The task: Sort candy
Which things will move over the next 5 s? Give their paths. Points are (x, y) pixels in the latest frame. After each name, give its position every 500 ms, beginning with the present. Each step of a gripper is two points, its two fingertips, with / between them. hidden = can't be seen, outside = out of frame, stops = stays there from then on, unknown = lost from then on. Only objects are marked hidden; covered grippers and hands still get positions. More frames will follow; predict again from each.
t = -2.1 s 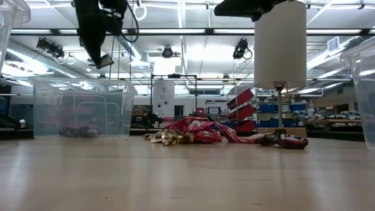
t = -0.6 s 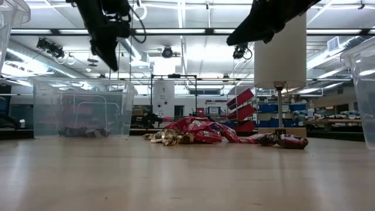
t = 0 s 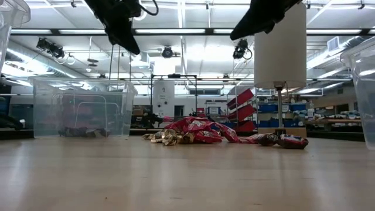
brown and red wrapped candy: (268, 139) (268, 139) (268, 139) (268, 139) (268, 139) (268, 139) (267, 139) (238, 108) hidden hidden (169, 0)
robot's left gripper: (138, 55)/(138, 53) (142, 50)/(142, 48) (141, 50)/(142, 49) (141, 50)/(142, 49) (141, 50)/(142, 49) (142, 50)/(142, 49) (142, 50)/(142, 49) (149, 40)/(149, 38) (150, 21)/(147, 17) (155, 10)/(151, 5) (164, 10)/(158, 4)
robot's right gripper: (232, 39)/(232, 40) (243, 67)/(243, 67) (263, 98)/(261, 98) (270, 125)/(268, 124) (267, 126)/(260, 121) (276, 143)/(269, 136) (273, 142)/(271, 140) (245, 115)/(244, 114) (176, 15)/(176, 16) outside outside

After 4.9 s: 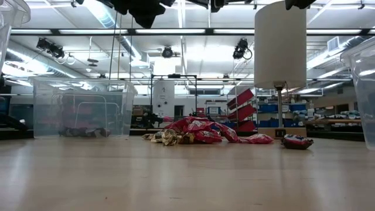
brown wrapped mini candy bar: (98, 133) (98, 133) (98, 133) (98, 133) (98, 133) (98, 133) (98, 133) (98, 133) (98, 133) (94, 133) (91, 133)
brown and red wrapped candy: (169, 0) (169, 1) (170, 3) (171, 6) (172, 9) (169, 10) (140, 28) (110, 56) (104, 77) (104, 112) (104, 132)
robot's left gripper: (164, 11)/(158, 5) (167, 6)/outside (166, 6)/(164, 3) (166, 7)/(166, 7) (167, 10)/(167, 10) (164, 17)/(164, 17) (127, 33)/(127, 33) (101, 59)/(101, 59) (96, 78)/(96, 78) (100, 79)/(101, 80) (105, 79)/(105, 79)
robot's right gripper: outside outside outside (171, 1)/(173, 3) (173, 3)/(177, 6) (176, 6)/(181, 7) (184, 12)/(189, 12) (182, 28)/(187, 29) (183, 33)/(188, 34) (184, 36)/(188, 37) (184, 37)/(189, 38)

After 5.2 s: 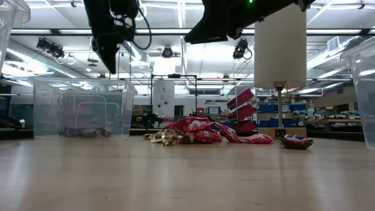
red, white and blue wrapped candy: (297, 143) (297, 143) (297, 143) (297, 143) (297, 143) (296, 143) (284, 136) (244, 81) (217, 47) (209, 41) (207, 41)
robot's left gripper: (114, 73)/(115, 73) (141, 46)/(141, 46) (149, 34)/(149, 33) (151, 37)/(150, 37) (150, 41)/(150, 41) (151, 40)/(151, 40) (153, 40)/(153, 39) (165, 44)/(165, 43) (191, 53)/(191, 51) (194, 49)/(195, 45) (195, 44)/(195, 36)
robot's right gripper: (186, 41)/(191, 42) (219, 66)/(219, 67) (271, 96)/(264, 95) (298, 127)/(282, 122) (310, 144)/(290, 138) (309, 149)/(294, 144) (294, 140)/(288, 138) (250, 102)/(248, 99) (217, 48)/(217, 44) (212, 48)/(212, 45) (211, 47)/(211, 45)

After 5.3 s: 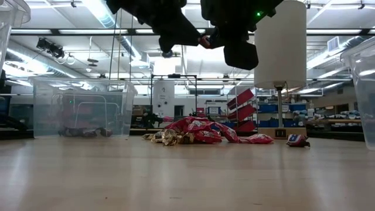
red, white and blue wrapped candy: (206, 42) (206, 41) (197, 40) (186, 39) (114, 95) (28, 134) (1, 135) stops
robot's left gripper: (197, 43)/(198, 36) (198, 43)/(199, 37) (198, 41)/(198, 41) (188, 36)/(188, 36) (140, 40)/(140, 40) (124, 44)/(124, 44) (82, 45)/(82, 45) (57, 61)/(57, 61) (21, 92)/(21, 92) (13, 107)/(13, 107) (12, 110)/(12, 110)
robot's right gripper: (211, 48)/(211, 45) (211, 48)/(211, 45) (211, 47)/(211, 44) (215, 39)/(216, 31) (213, 35)/(215, 29) (213, 29)/(215, 24) (209, 41)/(211, 37) (206, 52)/(208, 48) (205, 51)/(207, 48) (205, 51)/(207, 48) (198, 56)/(201, 54)

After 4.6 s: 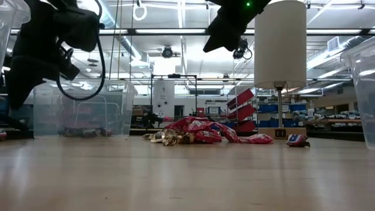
red, white and blue wrapped candy: (1, 135) (1, 135) (1, 135) (1, 135) hidden hidden hidden (45, 135) (44, 133) (37, 135) (31, 137)
robot's left gripper: (13, 108)/(13, 108) (14, 111)/(14, 111) (6, 122)/(6, 122) outside outside outside outside (34, 137)/(34, 137) (45, 118)/(45, 118) (43, 137)/(43, 137) (76, 129)/(76, 129)
robot's right gripper: (205, 51)/(207, 48) (198, 57)/(201, 54) (198, 56)/(201, 54) (198, 56)/(201, 54) (198, 56)/(201, 54) (198, 57)/(200, 55) (198, 57)/(200, 55) (199, 58)/(201, 56) stops

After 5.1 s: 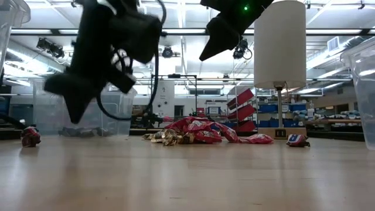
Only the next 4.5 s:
robot's left gripper: (75, 119)/(75, 119) (53, 112)/(51, 113) (60, 112)/(49, 114) (67, 113)/(48, 114) (79, 95)/(68, 95) (71, 62)/(55, 58) (50, 87)/(25, 86) (54, 110)/(29, 112) (50, 125)/(24, 128) (45, 128)/(26, 130)
robot's right gripper: (201, 60)/(203, 58) (201, 60)/(203, 58) (200, 60)/(202, 58) (200, 60)/(202, 59) (200, 60)/(202, 59) (202, 62)/(204, 61) (207, 67)/(209, 65) stops

